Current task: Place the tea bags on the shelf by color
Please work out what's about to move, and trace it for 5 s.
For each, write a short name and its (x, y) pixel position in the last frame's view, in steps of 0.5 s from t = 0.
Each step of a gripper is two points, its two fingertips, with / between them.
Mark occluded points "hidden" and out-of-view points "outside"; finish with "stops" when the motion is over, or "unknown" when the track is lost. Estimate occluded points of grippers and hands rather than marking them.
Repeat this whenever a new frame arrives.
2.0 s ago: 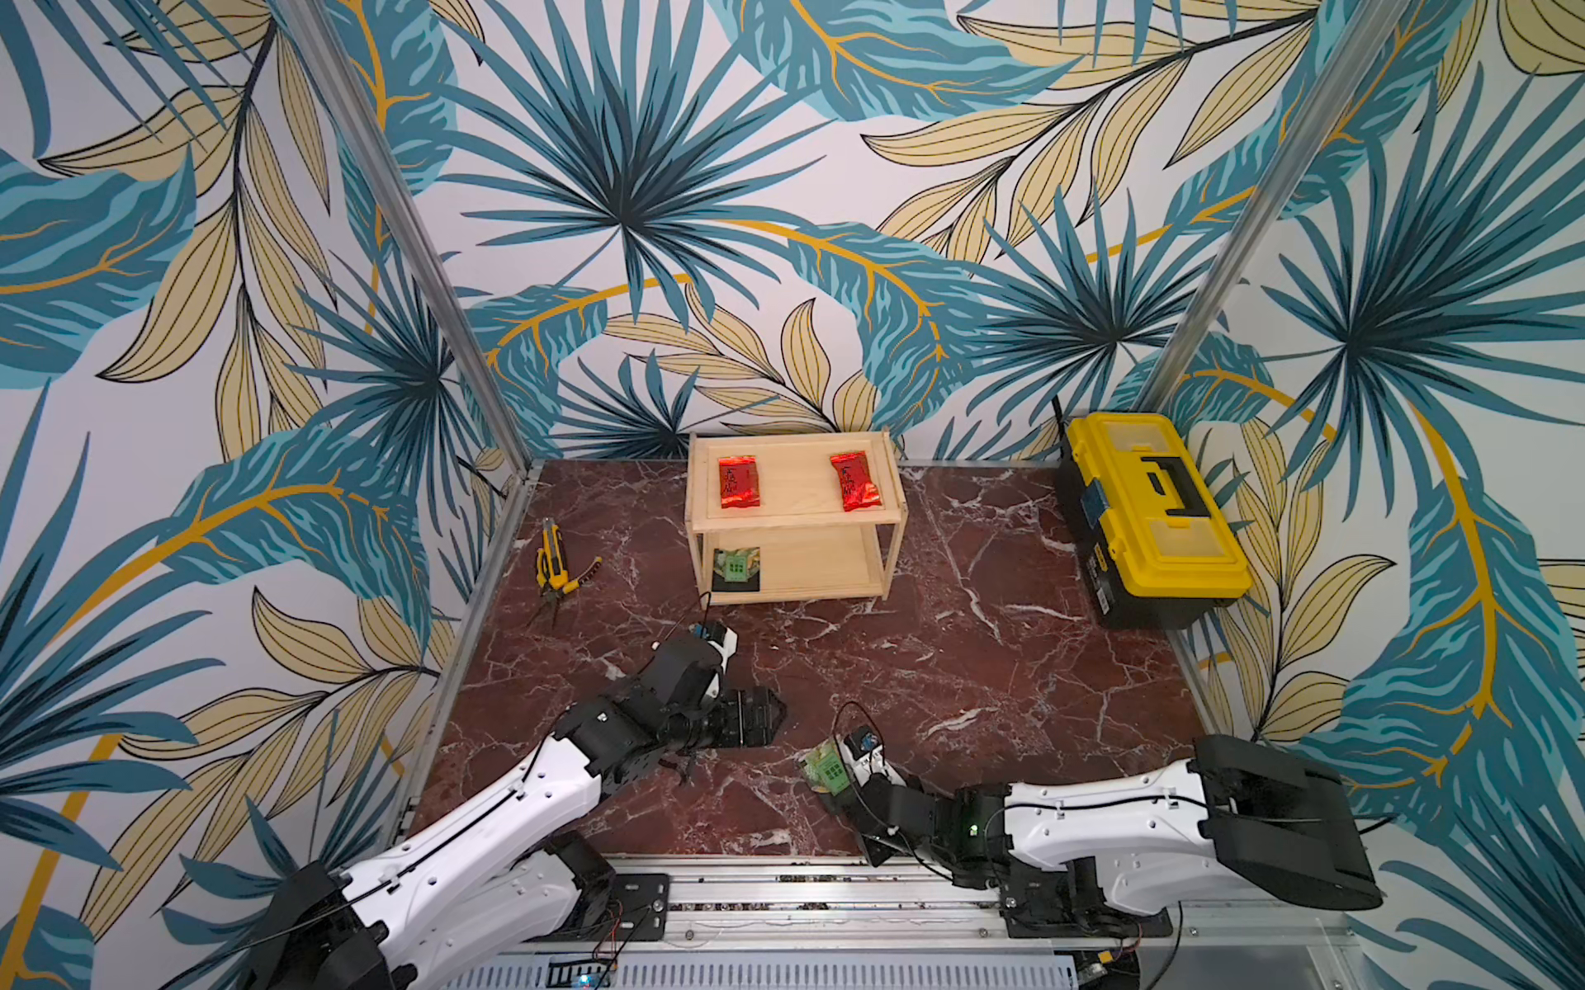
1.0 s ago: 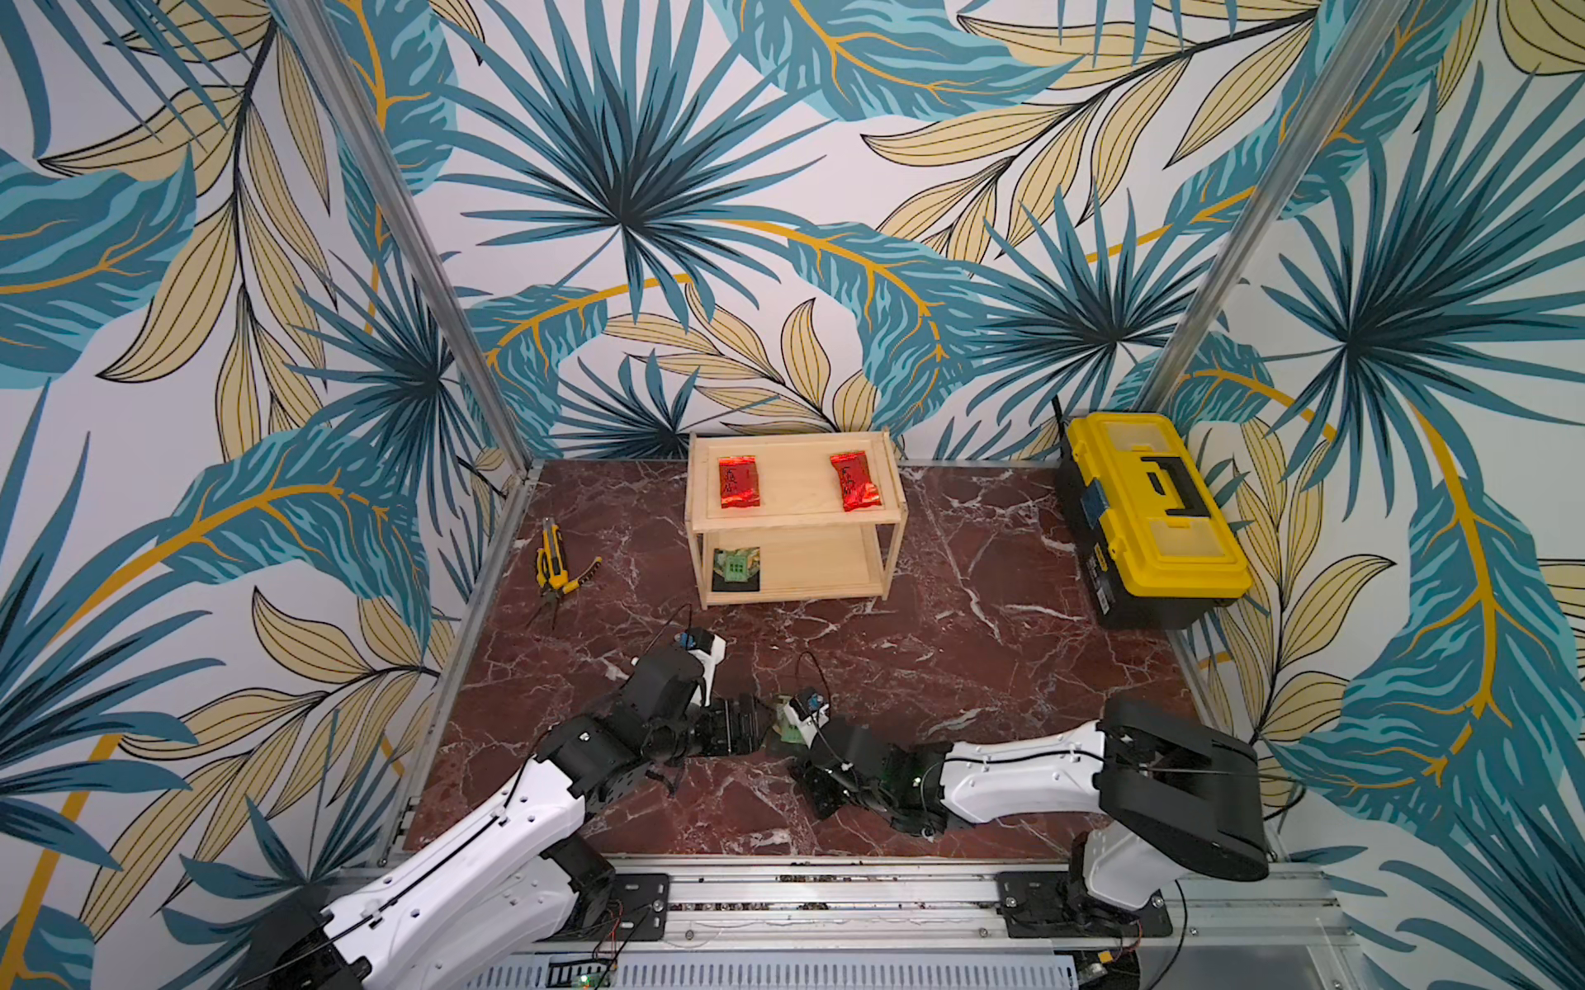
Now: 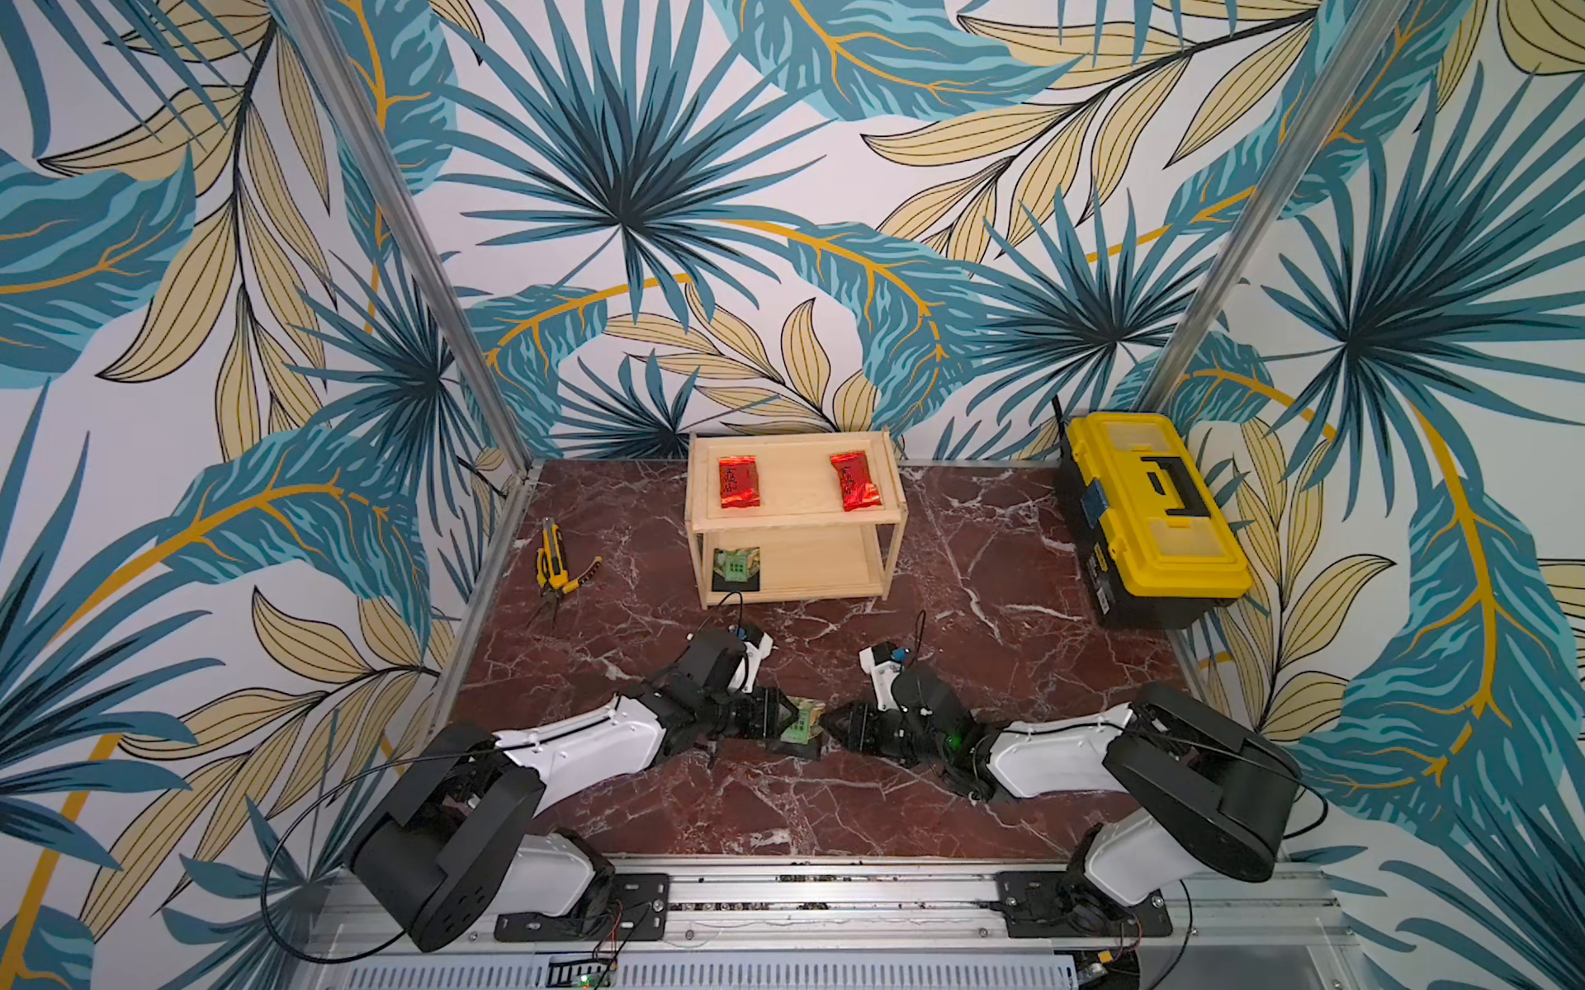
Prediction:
green tea bag: (797, 725) (797, 725) (797, 723) (800, 720) (795, 695) (790, 684) (780, 669) (780, 672) (781, 653) (785, 623) (785, 621)
left gripper: (790, 725)/(800, 713) (790, 725)/(800, 713) (788, 728)/(797, 715) (783, 720)/(790, 708) (778, 671)/(783, 656) (773, 657)/(778, 645) (772, 652)/(777, 642) (768, 655)/(773, 645) (766, 638)/(771, 628) (770, 606)/(773, 596) (770, 604)/(773, 594)
right gripper: (822, 728)/(825, 715) (825, 728)/(827, 715) (815, 728)/(817, 715) (812, 715)/(815, 705) (815, 691)/(815, 681) (813, 684)/(808, 669) (804, 666)/(802, 653) (801, 666)/(798, 653) (814, 660)/(812, 648) (819, 647)/(821, 637) (815, 641)/(817, 629)

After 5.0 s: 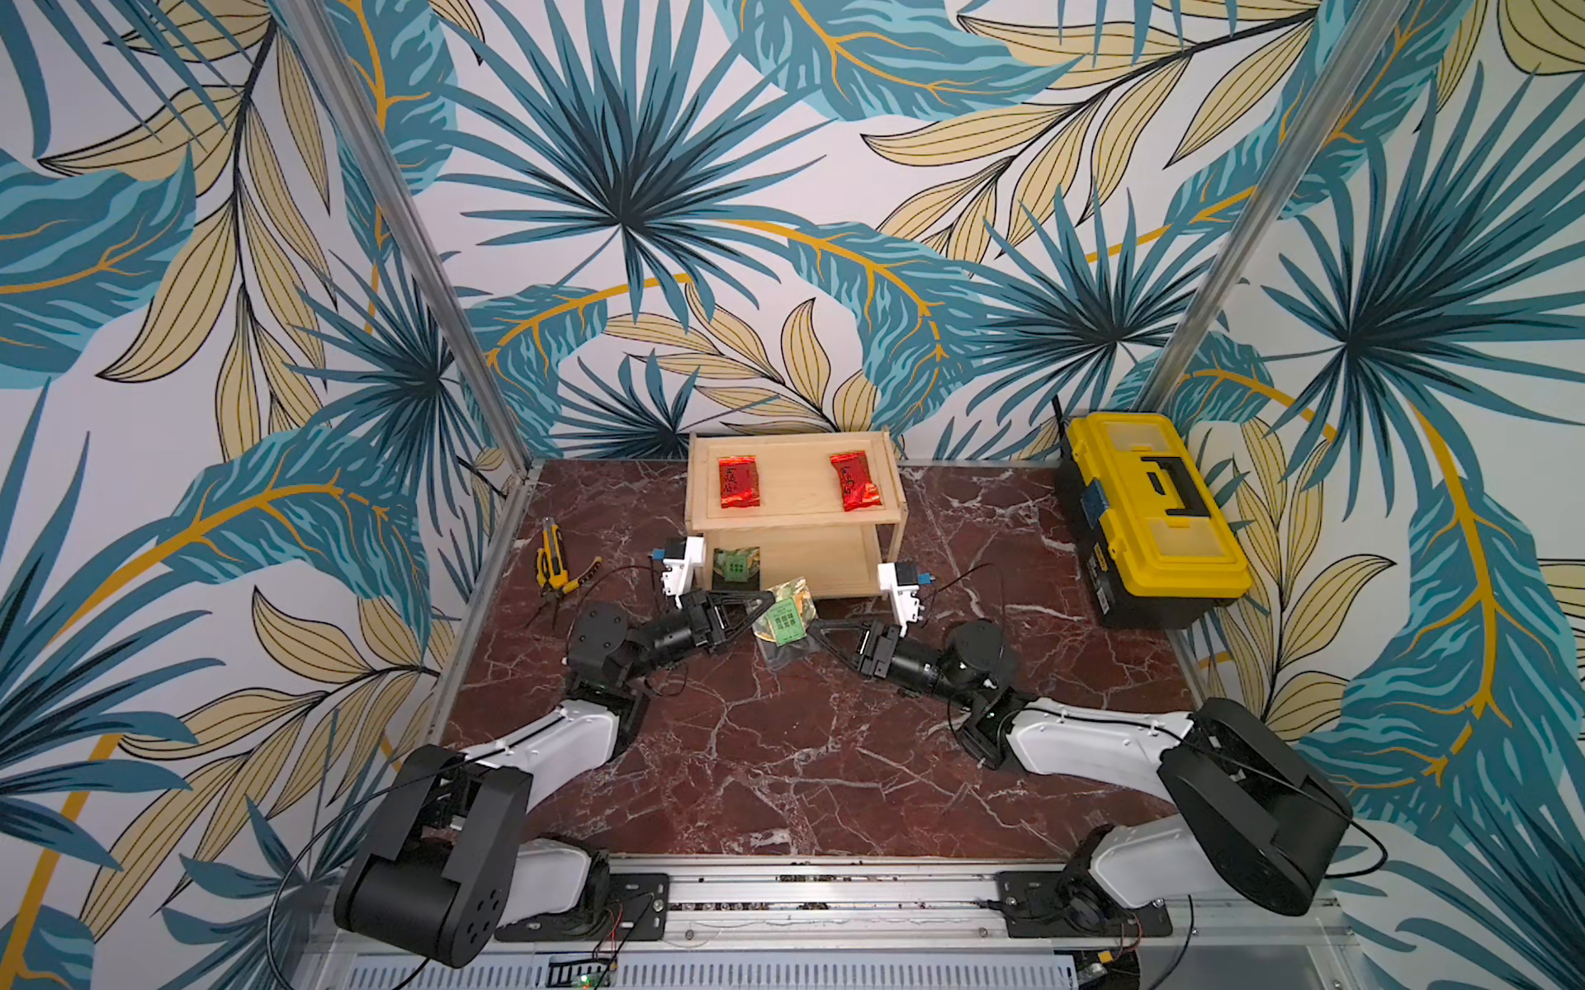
green tea bag: (785, 621) (800, 621) (835, 594) (826, 578) (821, 564) (818, 562) (823, 564) stops
left gripper: (770, 604)/(773, 594) (765, 604)/(770, 587) (741, 592)/(745, 574) stops
right gripper: (815, 641)/(817, 629) (825, 641)/(830, 629) (844, 616)/(847, 604) (831, 602)/(836, 590) (824, 586)/(829, 574) (822, 585)/(827, 572) (829, 587)/(834, 574) (833, 588)/(838, 575) (834, 592)/(841, 576) (823, 606)/(833, 586) (813, 609)/(826, 589)

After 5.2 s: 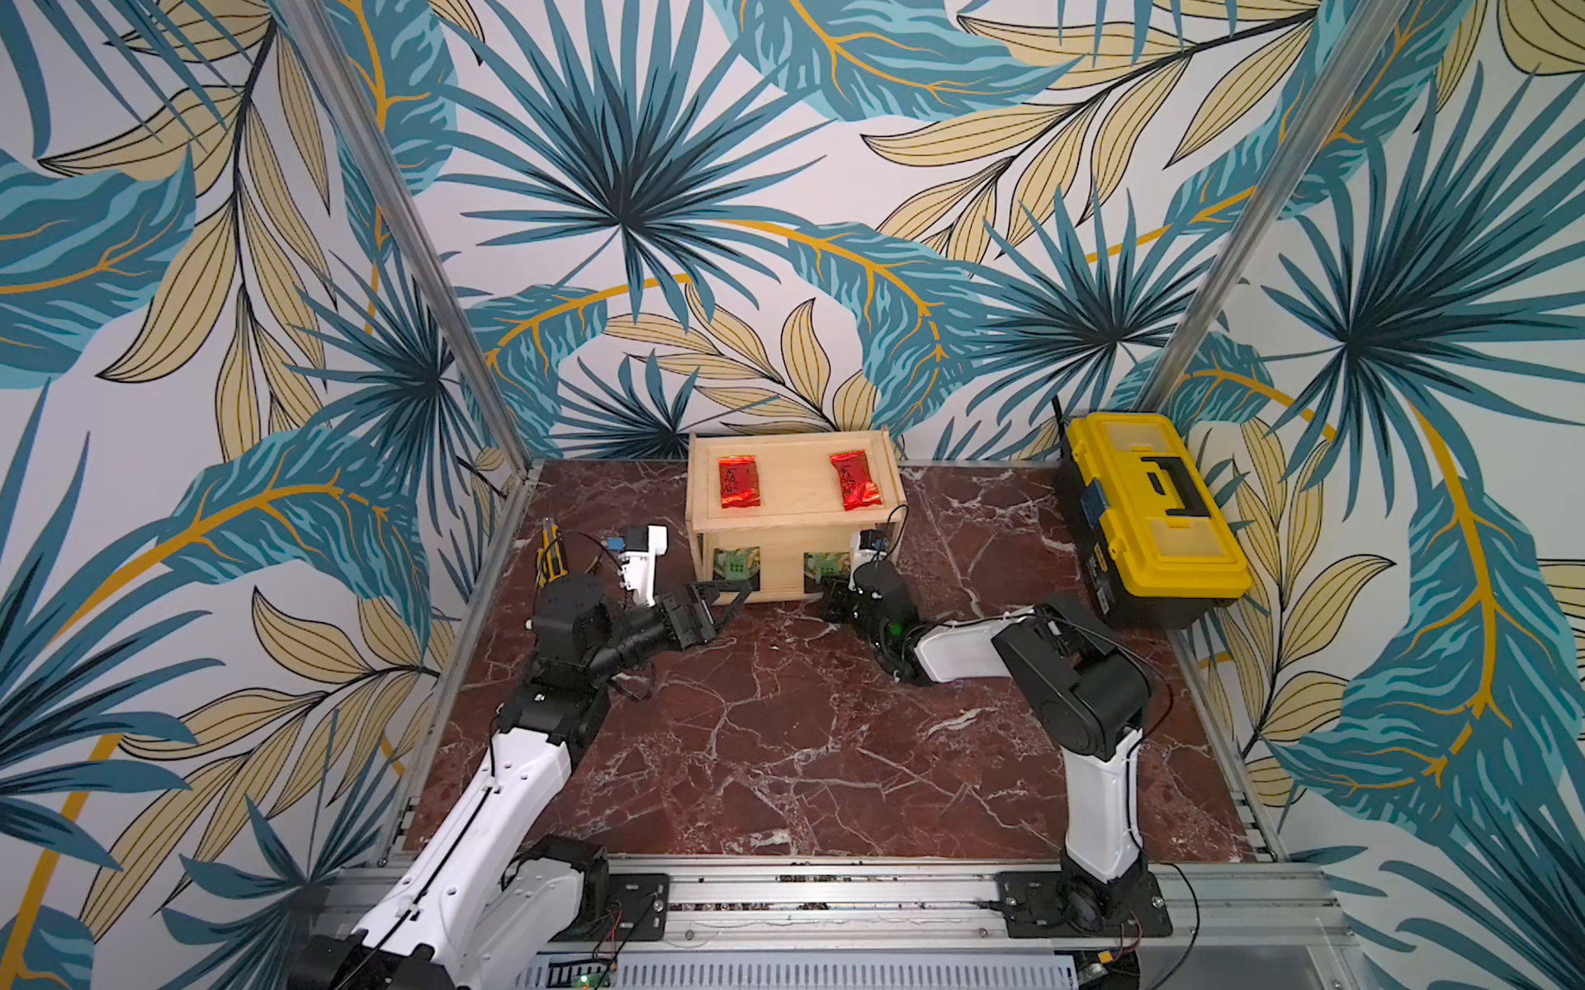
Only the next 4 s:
left gripper: (745, 596)/(750, 584) (745, 596)/(750, 584) (745, 596)/(750, 584) (745, 599)/(750, 587) (741, 601)/(746, 587) (681, 624)/(683, 580) (656, 624)/(654, 587) stops
right gripper: (812, 606)/(825, 587) (812, 604)/(825, 584) (812, 601)/(827, 579) (815, 599)/(830, 577) (831, 617)/(832, 591) (899, 644)/(890, 601) (973, 643)/(973, 611) (980, 638)/(984, 600) (988, 627)/(993, 585)

